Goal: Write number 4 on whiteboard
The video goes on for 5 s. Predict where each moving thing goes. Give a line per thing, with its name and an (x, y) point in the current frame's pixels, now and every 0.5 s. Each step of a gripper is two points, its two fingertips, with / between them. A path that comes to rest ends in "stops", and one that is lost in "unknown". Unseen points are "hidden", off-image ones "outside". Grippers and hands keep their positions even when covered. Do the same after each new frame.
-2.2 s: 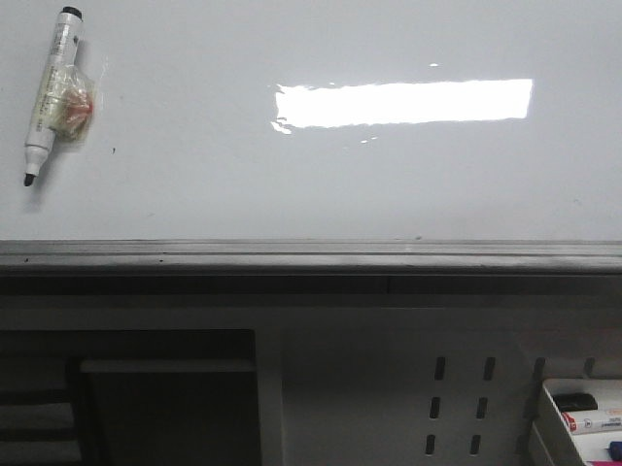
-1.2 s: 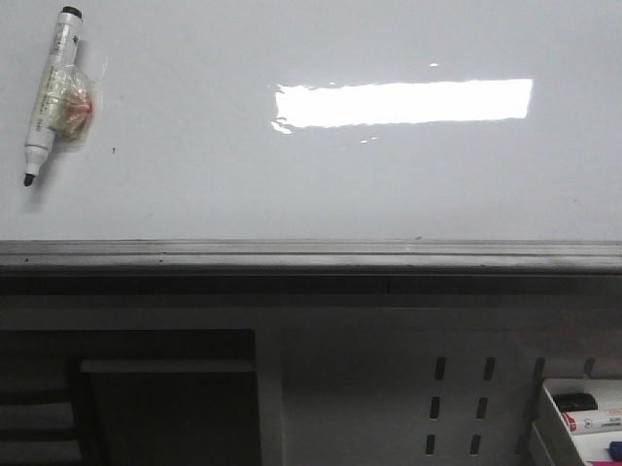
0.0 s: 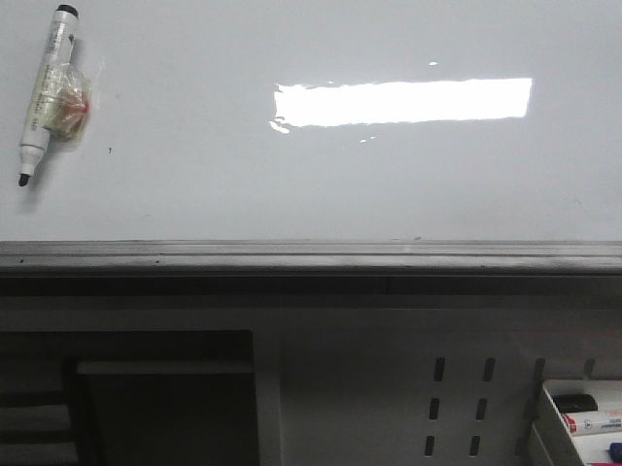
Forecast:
black whiteboard marker with taped red magnet: (58, 97) (58, 97) (58, 97) (58, 97) (61, 97) (113, 79) (165, 60) (230, 70) (269, 83) (267, 83) (269, 92)
left gripper: outside outside outside (64, 88)/(6, 108) (87, 109)/(60, 113) (130, 102)/(107, 101) (173, 96)/(154, 90) (235, 114)/(213, 104) (268, 132)/(244, 118) (264, 133)/(242, 118) (259, 145)/(236, 127)
right gripper: outside outside outside outside outside outside (520, 0)/(530, 21) (405, 0)/(432, 15) (301, 2)/(340, 32) (262, 17)/(312, 75) (262, 57)/(301, 82)

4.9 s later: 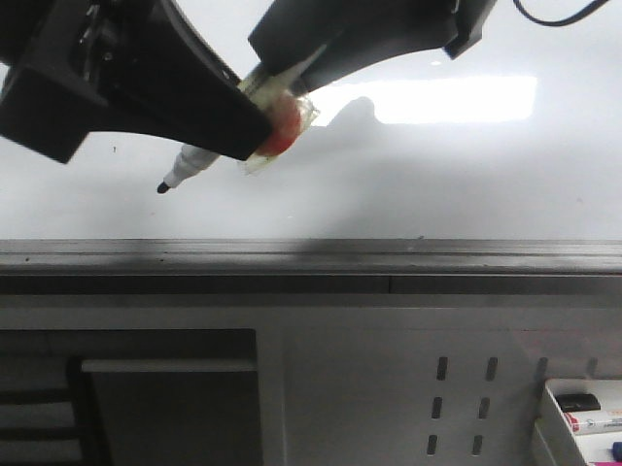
black whiteboard marker with taped red magnet: (268, 91) (281, 82) (309, 39) (319, 17) (299, 51) (332, 57) (387, 25) (347, 93) (332, 76) (311, 29) (307, 11)
left gripper: (259, 144)/(236, 126) (213, 95)/(186, 77) (143, 16)/(112, 0) outside outside outside outside outside outside (301, 15)/(274, 8) (308, 17)/(280, 10)
right gripper: (260, 54)/(300, 80) (282, 47)/(318, 68) (306, 23)/(342, 43) outside (294, 34)/(319, 43) (336, 33)/(362, 40) (403, 4)/(426, 6) (347, 65)/(374, 73) outside outside outside

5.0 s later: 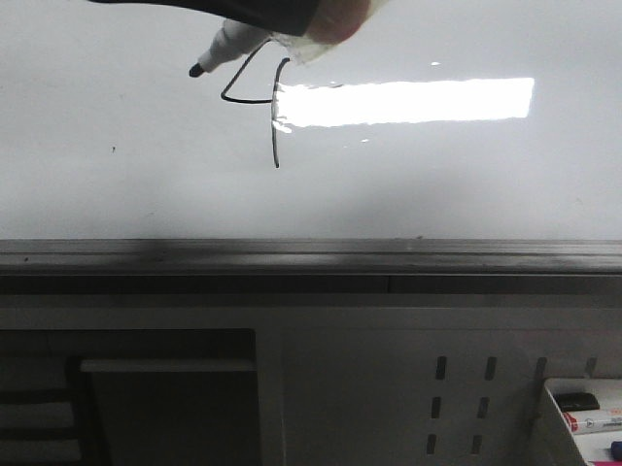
black whiteboard marker with taped red magnet: (307, 11) (311, 19) (313, 20) hidden (91, 46) (107, 50) (107, 60) (107, 69) stops
left gripper: (308, 17)/(280, 10) (309, 47)/(282, 33) (310, 47)/(283, 34) outside (106, 78)/(84, 74) (123, 80)/(100, 76) outside outside outside outside outside

